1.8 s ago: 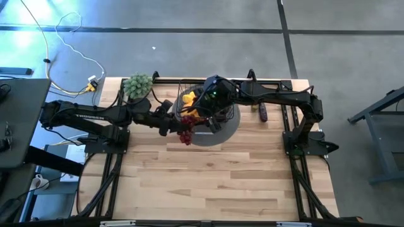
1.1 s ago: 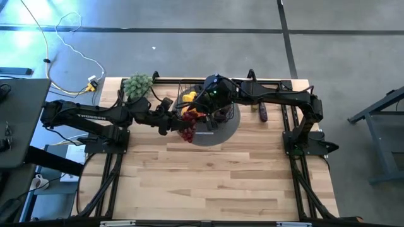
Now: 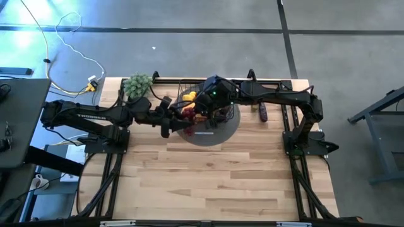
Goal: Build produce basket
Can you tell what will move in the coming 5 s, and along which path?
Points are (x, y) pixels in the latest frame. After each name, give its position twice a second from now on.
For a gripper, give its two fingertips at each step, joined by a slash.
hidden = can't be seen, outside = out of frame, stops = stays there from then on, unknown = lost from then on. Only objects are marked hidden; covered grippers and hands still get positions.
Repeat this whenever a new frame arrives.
red grape bunch: (189, 122) (193, 115) (198, 108) (208, 103) (213, 101) stops
robot's left gripper: (193, 120)/(193, 123) (192, 113)/(193, 119) (188, 109)/(190, 115) (185, 106)/(188, 113) (184, 106)/(187, 113) (182, 106)/(186, 113) (176, 104)/(180, 112) (174, 100)/(177, 109) (172, 96)/(176, 105) (169, 91)/(173, 100) (169, 91)/(174, 100)
robot's right gripper: (192, 113)/(192, 113) (195, 107)/(195, 107) (201, 102)/(201, 102) (214, 92)/(214, 92) (217, 94)/(217, 94) (218, 96)/(218, 95) (218, 93)/(222, 88) (221, 91)/(226, 87) (238, 82)/(244, 78) (255, 82)/(261, 79) (260, 93)/(266, 92)

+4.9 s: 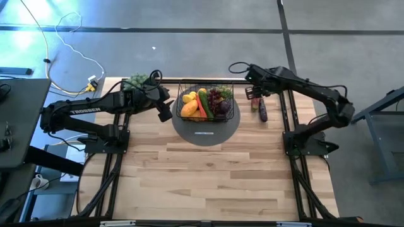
dark purple eggplant: (263, 109) (263, 109) (263, 109) (263, 109) (264, 109) (264, 110) (262, 99) (242, 77) (223, 81) (207, 91) (202, 101)
robot's right gripper: (258, 92)/(265, 90) (262, 98)/(269, 96) (260, 104)/(268, 103) (259, 109)/(267, 109) (261, 114)/(266, 114) (262, 114)/(265, 114) (262, 105)/(265, 105) (245, 87)/(249, 87) (214, 89)/(217, 88) (202, 103)/(204, 101) (200, 106)/(206, 104)

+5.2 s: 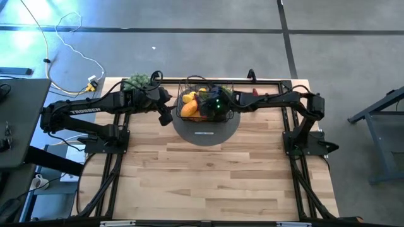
reddish oblong vegetable: (254, 100) (254, 100) (254, 100) (254, 100) (254, 100) (255, 100) (255, 100) (256, 100) (250, 98) (242, 95) (234, 93)
robot's left gripper: (172, 97)/(176, 106) (172, 96)/(176, 105) (177, 91)/(182, 99) (182, 83)/(188, 91) (182, 81)/(188, 88) (182, 80)/(188, 88) (182, 80)/(187, 88) (182, 80)/(187, 88) (186, 88)/(190, 95) (183, 94)/(188, 102) (187, 98)/(191, 106)
robot's right gripper: (199, 106)/(206, 103) (209, 92)/(216, 90) (222, 83)/(230, 81) (243, 82)/(252, 81) (257, 83)/(266, 83) (254, 91)/(262, 90) (251, 96)/(259, 95) (251, 98)/(258, 97) (253, 96)/(255, 96) (252, 90)/(253, 89) (238, 86)/(239, 86)

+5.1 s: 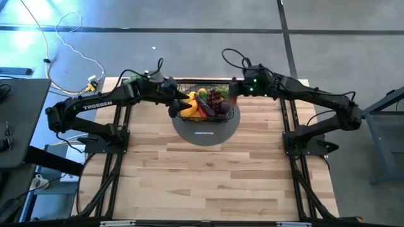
reddish oblong vegetable: (233, 92) (218, 99) (206, 104) (204, 103) (203, 102) (201, 102) (201, 101) (198, 99) (196, 98) stops
robot's left gripper: (189, 98)/(192, 106) (194, 101)/(193, 110) (197, 100)/(196, 110) (202, 101)/(200, 110) (204, 98)/(203, 105) (204, 100)/(203, 102) (202, 100)/(202, 102) (199, 96)/(199, 99) (200, 97)/(200, 100) (203, 90)/(203, 94) (202, 86)/(201, 93)
robot's right gripper: (233, 87)/(234, 86) (215, 88)/(216, 88) (201, 99)/(201, 98) (197, 99)/(198, 98) (197, 95)/(198, 93) (197, 95)/(199, 92) (199, 92)/(202, 86) (204, 82)/(209, 77) (208, 78)/(213, 72) (214, 69)/(219, 64) (219, 64)/(224, 59)

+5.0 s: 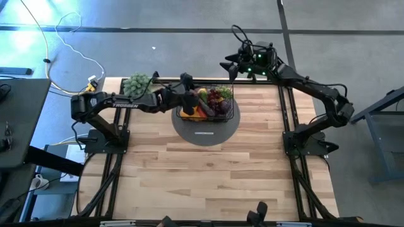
robot's left gripper: (202, 86)/(201, 93) (192, 79)/(196, 87) (183, 96)/(185, 104) (171, 110)/(173, 117) (164, 117)/(166, 123) (163, 122)/(164, 128) stops
robot's right gripper: (219, 64)/(224, 59) (220, 64)/(224, 59) (212, 74)/(216, 70) (206, 86)/(210, 82) (205, 91)/(208, 88) (222, 83)/(224, 79) (257, 85)/(260, 79) (258, 106)/(258, 99) (256, 117)/(256, 110) stops

